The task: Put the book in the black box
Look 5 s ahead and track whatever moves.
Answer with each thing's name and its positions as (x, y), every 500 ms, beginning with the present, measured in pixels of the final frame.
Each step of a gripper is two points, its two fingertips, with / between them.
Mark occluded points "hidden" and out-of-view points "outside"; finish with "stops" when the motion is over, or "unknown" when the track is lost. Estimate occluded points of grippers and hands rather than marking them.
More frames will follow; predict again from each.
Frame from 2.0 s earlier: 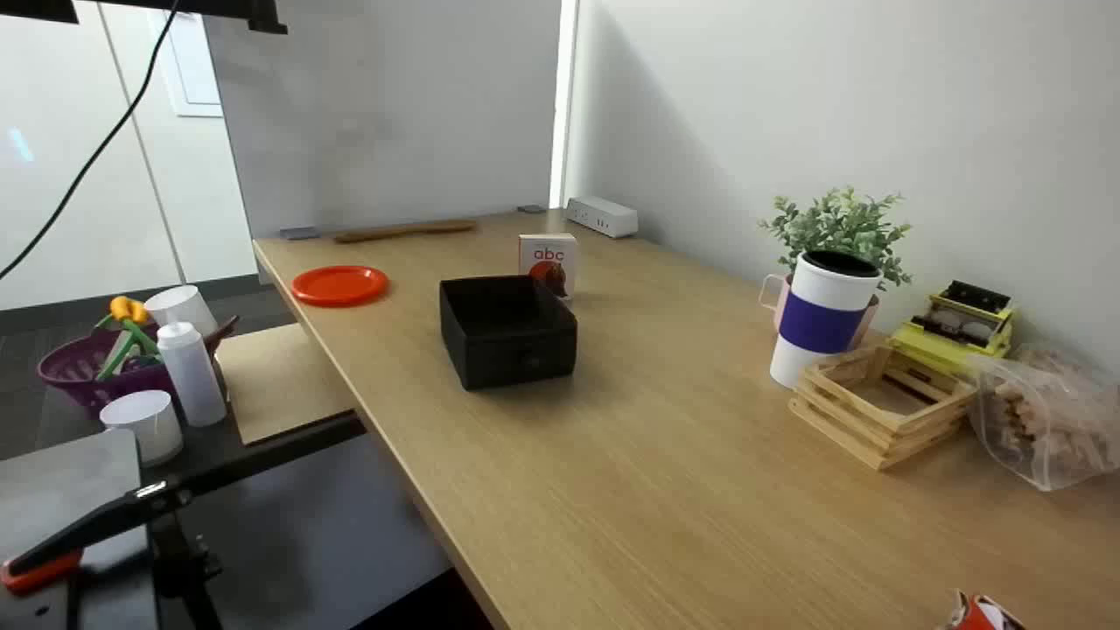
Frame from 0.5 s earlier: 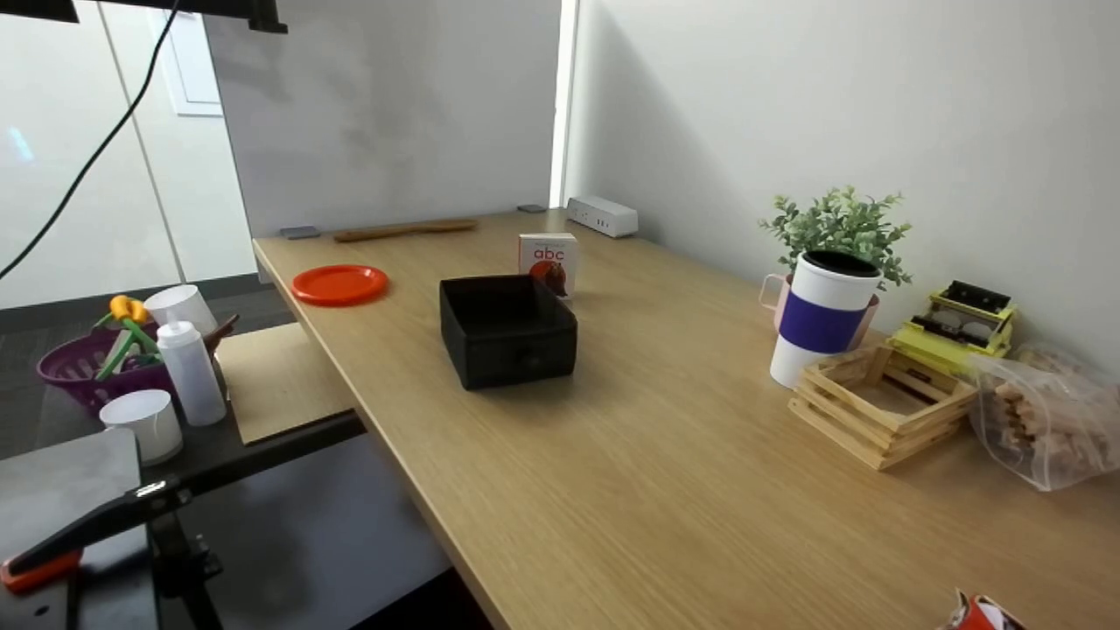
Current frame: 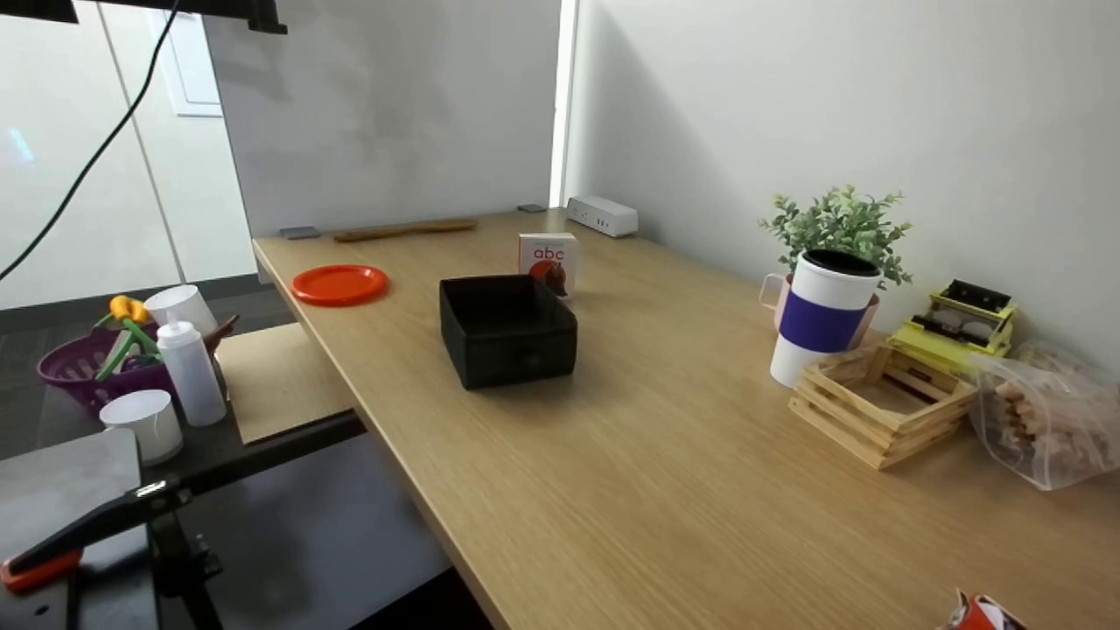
gripper: outside outside (560, 27)/outside (591, 23)/outside (607, 50)/(601, 34) (609, 73)/(610, 63) (604, 90)/(587, 80) (598, 120)/(572, 114) (577, 151)/(550, 148) (575, 166)/(549, 165) (574, 177)/(549, 172)

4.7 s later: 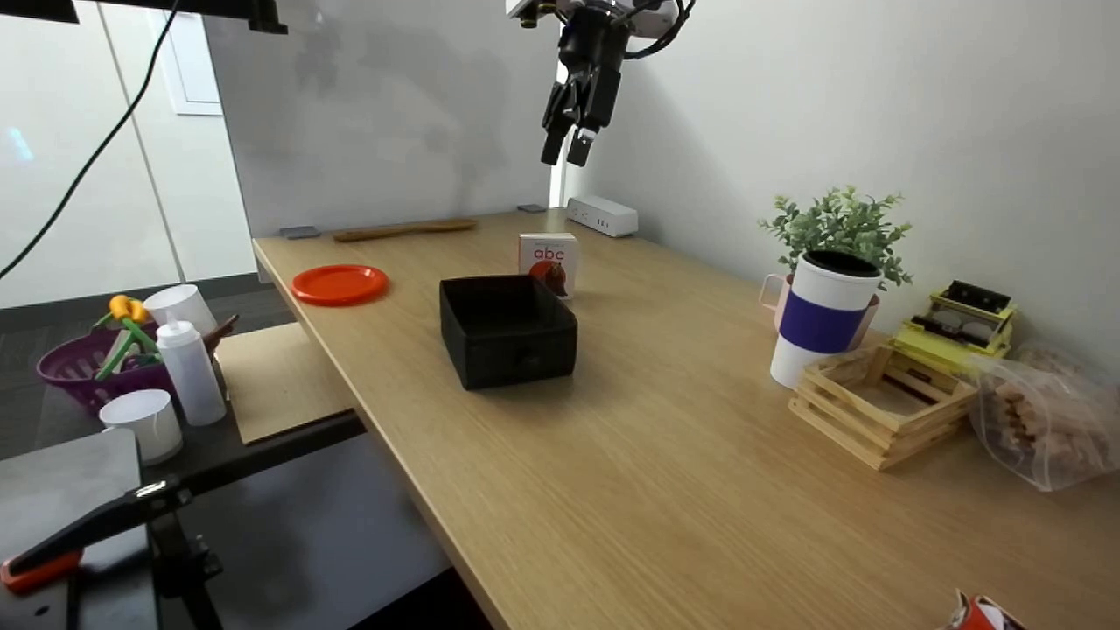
gripper: (576, 166)/(550, 165) (570, 186)/(545, 179) (559, 205)/(537, 193) (551, 233)/(529, 218) (548, 243)/(526, 228) (549, 241)/(528, 227) (553, 231)/(533, 218) (561, 235)/(546, 217) (559, 252)/(546, 233) (557, 259)/(547, 242) (551, 263)/(547, 257)

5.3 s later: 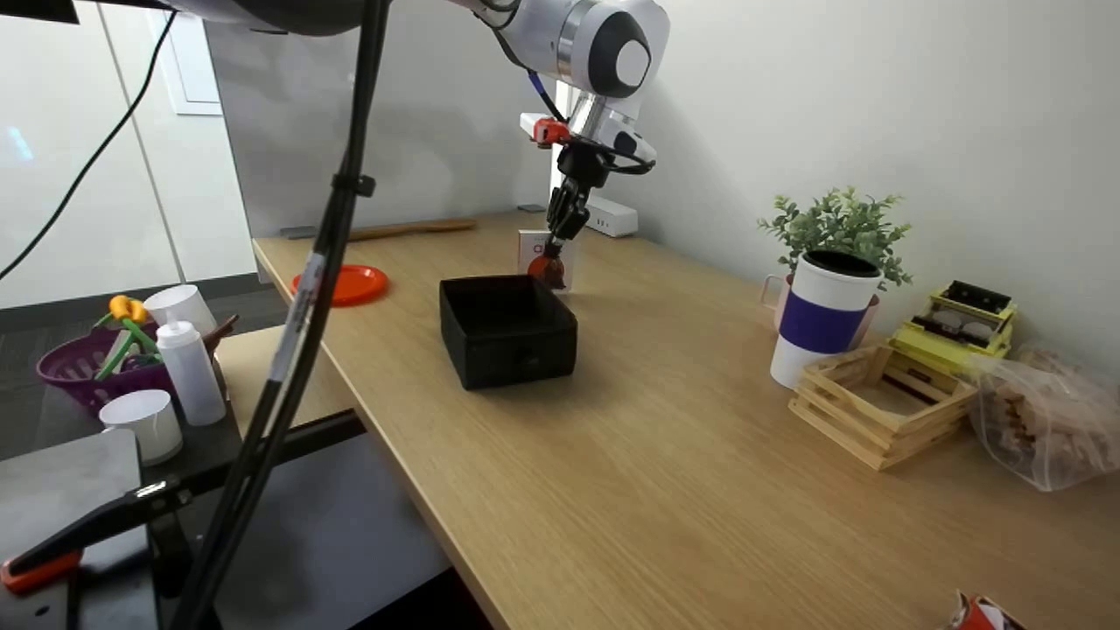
white abc book: (546, 263) (548, 213) (522, 191) (502, 205) (504, 229) (512, 246) (515, 252) (516, 256) (513, 269) (510, 280) (511, 282)
gripper: (550, 258)/(548, 255) (553, 206)/(551, 204) (528, 184)/(526, 183) (507, 201)/(505, 201) (505, 224)/(502, 223) (521, 241)/(518, 239) (521, 245)/(518, 244) (523, 249)/(519, 247) (521, 265)/(517, 262) (525, 269)/(513, 262) (538, 260)/(512, 246)

